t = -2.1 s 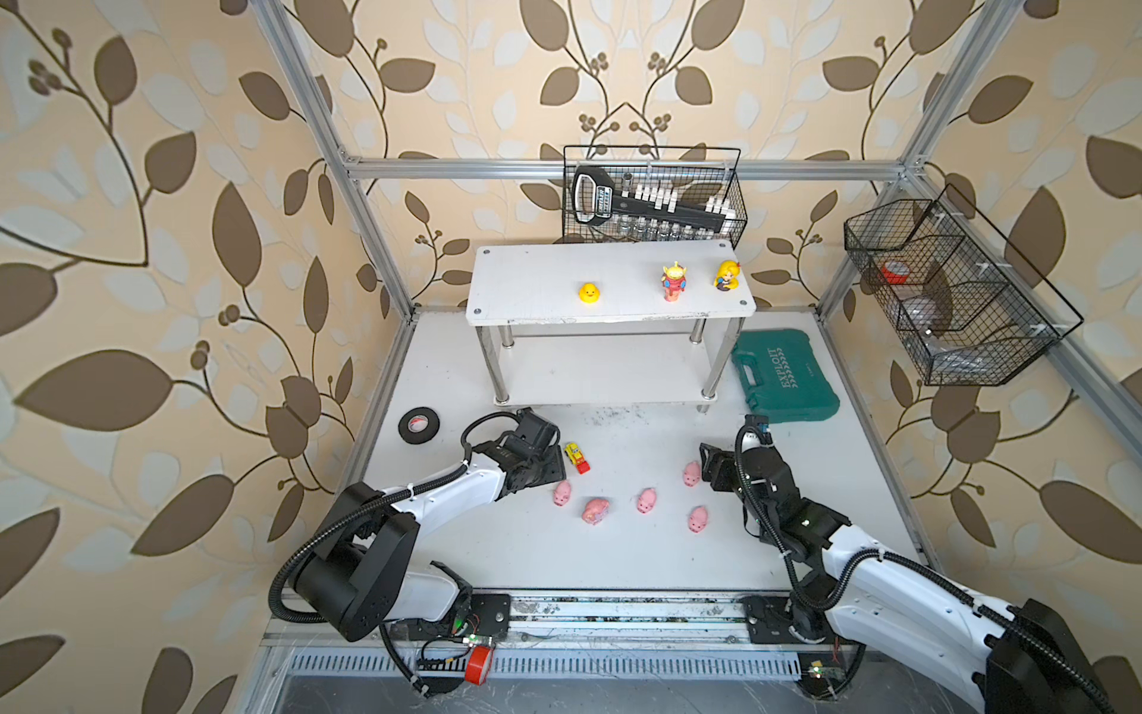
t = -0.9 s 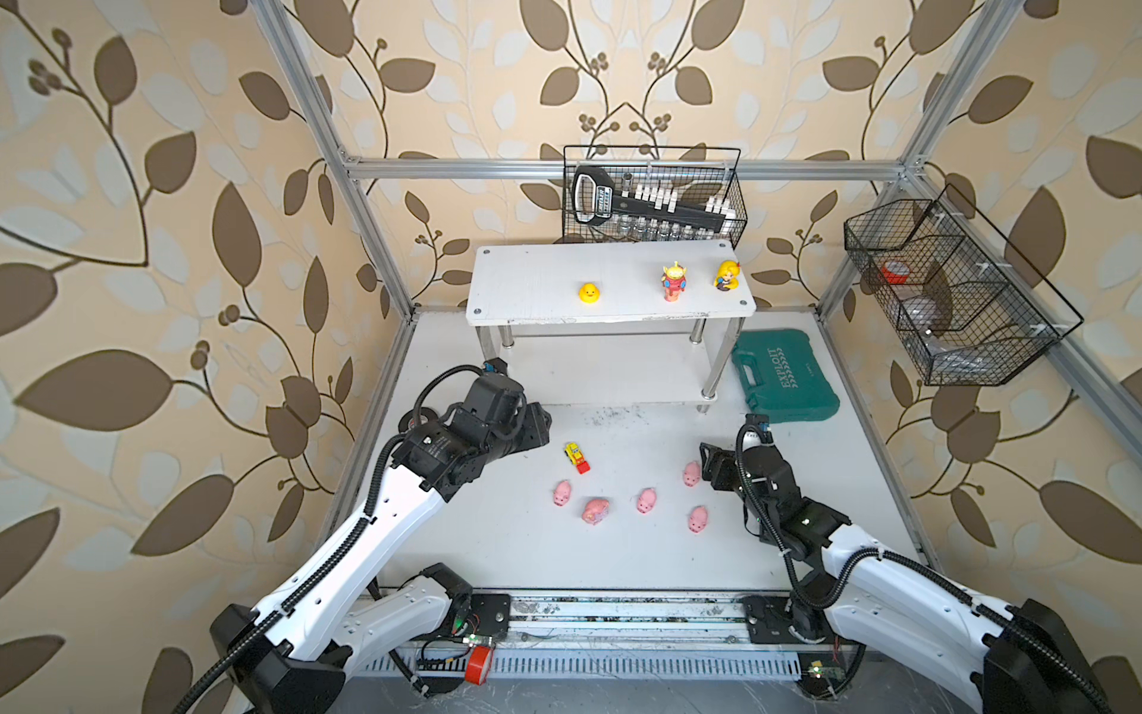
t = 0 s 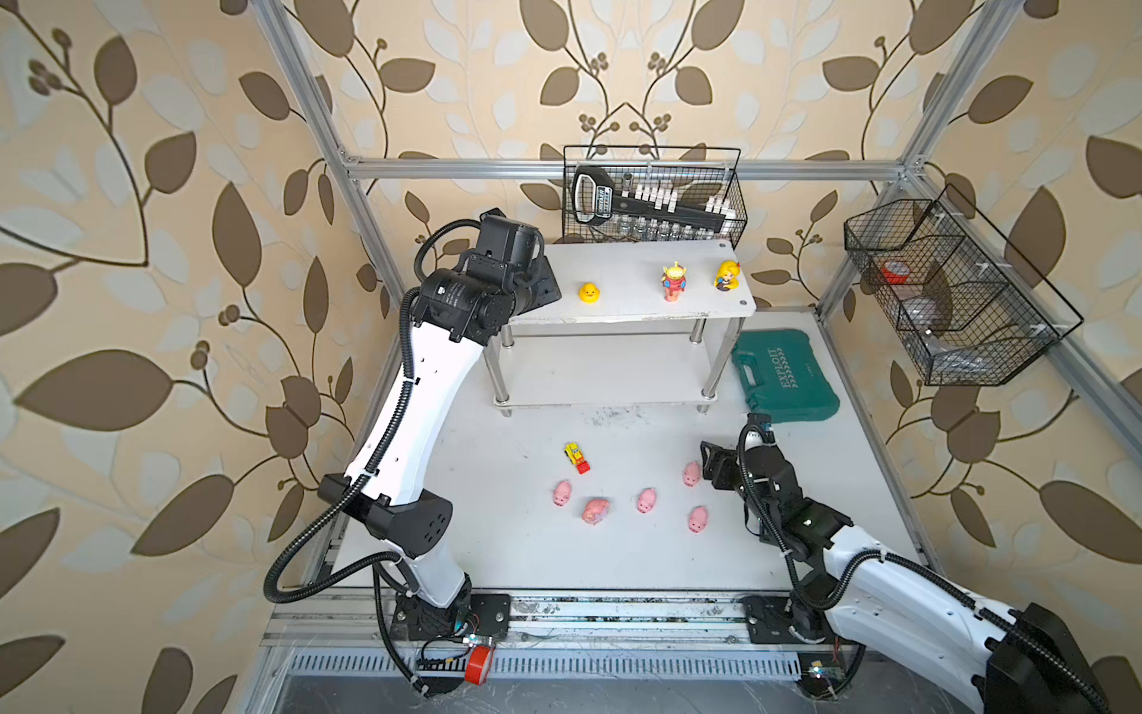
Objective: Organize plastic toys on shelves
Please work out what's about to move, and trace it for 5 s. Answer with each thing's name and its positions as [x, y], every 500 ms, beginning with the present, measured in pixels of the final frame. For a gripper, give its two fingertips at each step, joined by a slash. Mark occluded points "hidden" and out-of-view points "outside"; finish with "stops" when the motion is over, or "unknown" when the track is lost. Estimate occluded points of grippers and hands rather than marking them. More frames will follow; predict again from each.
robot's left gripper: [523, 289]/[552, 278] [520, 291]/[546, 277] [520, 291]/[546, 276] [518, 290]/[550, 272] [520, 291]/[551, 274] [510, 265]/[552, 257] [520, 256]/[562, 255] [524, 260]/[561, 260] [528, 259]/[556, 259] [524, 263]/[553, 261] [503, 267]/[533, 262]

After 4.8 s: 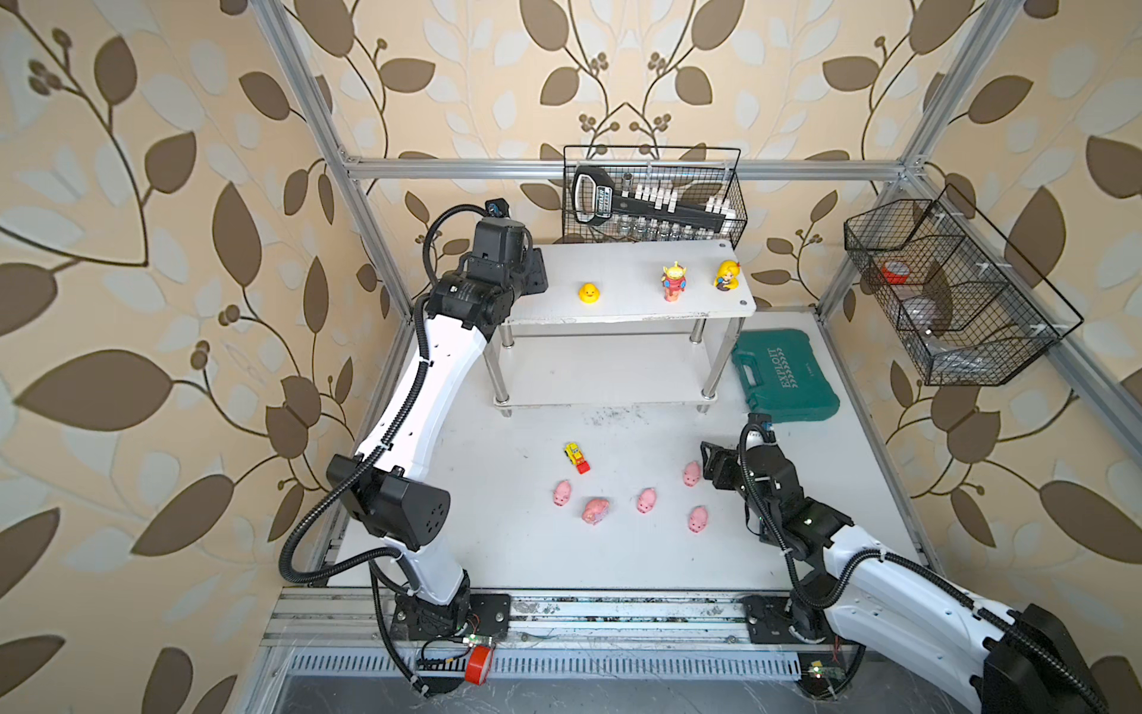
robot's left gripper: [510, 266]/[539, 262] [486, 288]/[518, 282] [492, 392]/[518, 384] [497, 457]/[521, 447] [508, 462]/[533, 454] [507, 472]/[540, 464] [509, 462]/[547, 455] [506, 477]/[546, 475] [514, 481]/[547, 480] stops
robot's right gripper: [703, 445]/[735, 448] [702, 442]/[733, 445] [685, 458]/[713, 457] [673, 459]/[700, 457] stops

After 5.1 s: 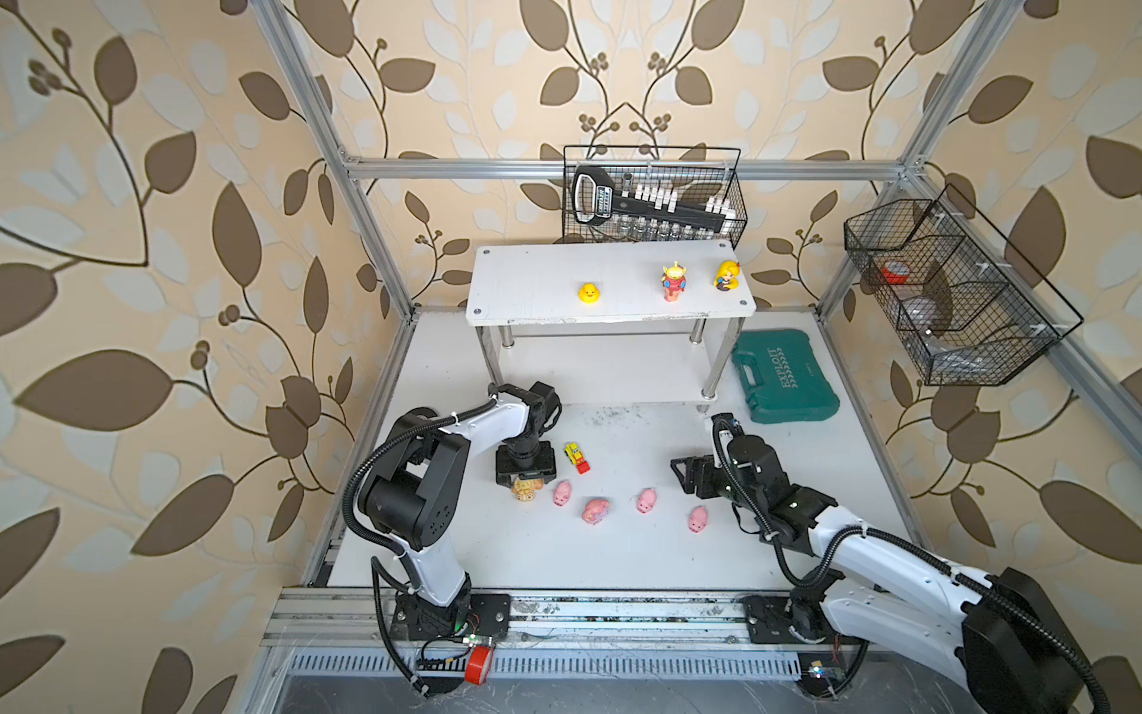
robot's left gripper: [513, 486]/[546, 482] [517, 484]/[543, 481] [512, 479]/[538, 475] [493, 410]/[523, 404] [482, 338]/[515, 331] [494, 280]/[526, 276] [493, 274]/[524, 268] [495, 275]/[525, 268] [491, 276]/[529, 267] [488, 277]/[532, 267] [478, 270]/[533, 257]

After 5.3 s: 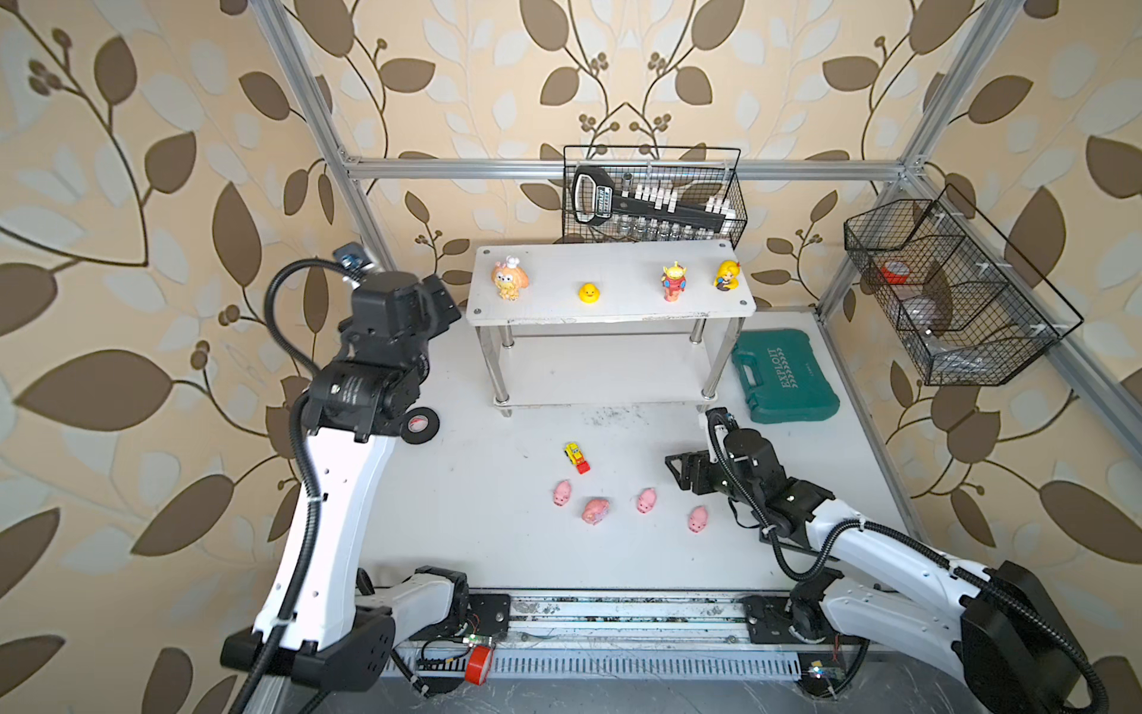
robot's left gripper: [381, 312]/[438, 284] [408, 456]/[451, 423] [437, 495]/[477, 463] [440, 489]/[480, 460] stops
robot's right gripper: [666, 461]/[695, 457] [616, 466]/[642, 456] [568, 466]/[595, 454] [565, 461]/[587, 451] [568, 458]/[582, 452] [576, 453]/[586, 448] [574, 372]/[586, 369] [599, 302]/[612, 302] [606, 285]/[619, 284] stops

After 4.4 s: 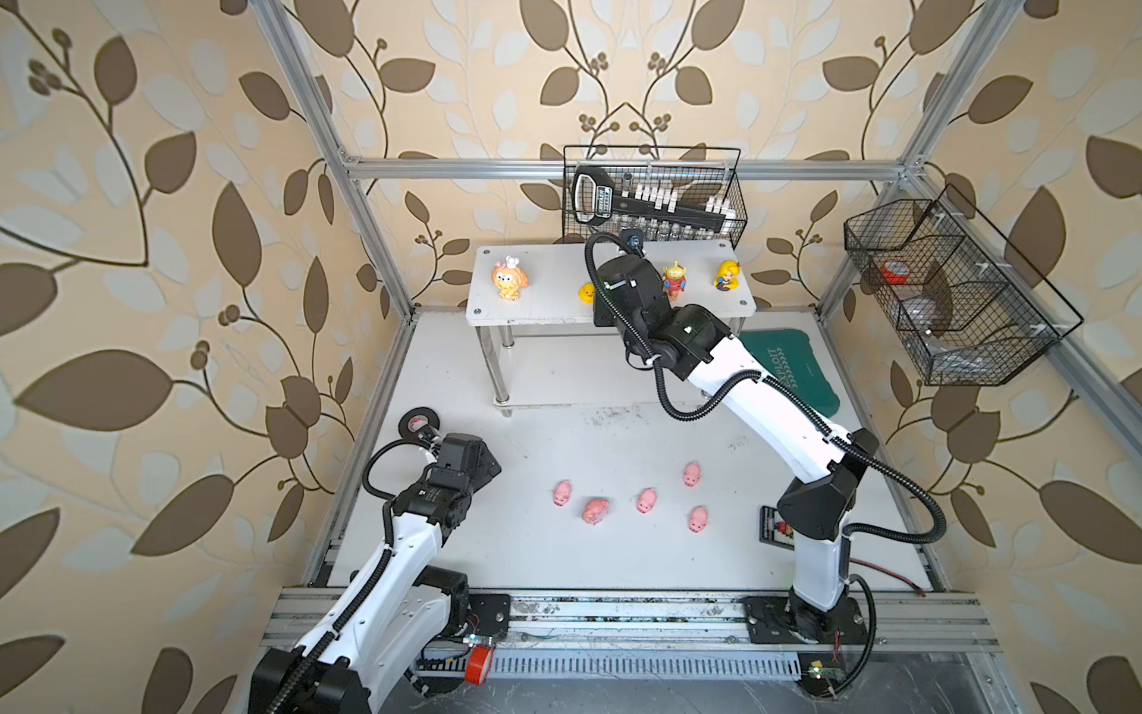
robot's left gripper: [443, 485]/[483, 456] [443, 485]/[483, 456] [443, 485]/[483, 456] [443, 485]/[483, 456] [444, 484]/[484, 456] [447, 483]/[487, 456] [448, 484]/[488, 457] [448, 484]/[488, 457] [448, 484]/[488, 457] [457, 481]/[497, 456] [533, 459]/[573, 460]
robot's right gripper: [610, 285]/[622, 285] [606, 287]/[624, 287] [600, 288]/[626, 288] [598, 284]/[631, 282] [604, 318]/[641, 307] [661, 433]/[691, 424] [678, 462]/[702, 462] [680, 477]/[709, 480] [674, 472]/[696, 473] [676, 470]/[686, 470] [652, 411]/[661, 410]

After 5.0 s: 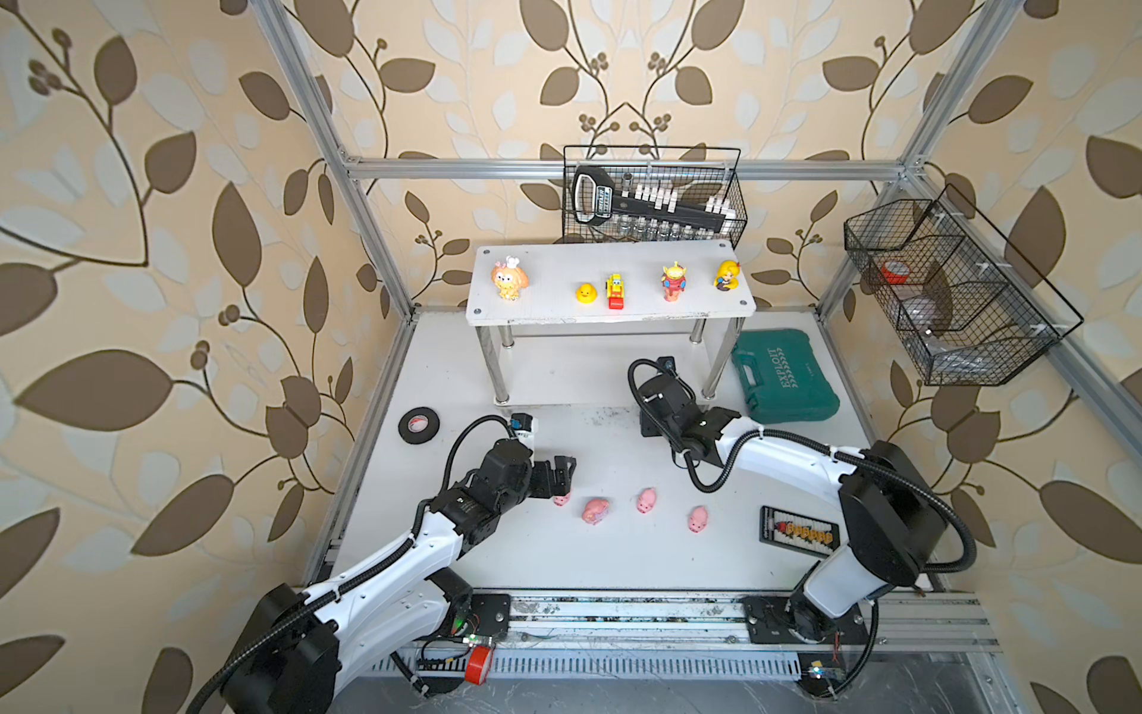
robot's left gripper: [533, 460]/[574, 461] [531, 457]/[571, 458] [524, 463]/[566, 463] [501, 461]/[546, 450] [520, 484]/[555, 478] [539, 498]/[567, 496] [547, 494]/[571, 494] [555, 489]/[576, 491] [554, 493]/[572, 495] [555, 459]/[569, 460] [550, 401]/[563, 400]
robot's right gripper: [650, 407]/[660, 407] [640, 378]/[650, 377] [637, 374]/[650, 372] [634, 376]/[657, 373] [665, 447]/[691, 442] [698, 456]/[727, 456] stops

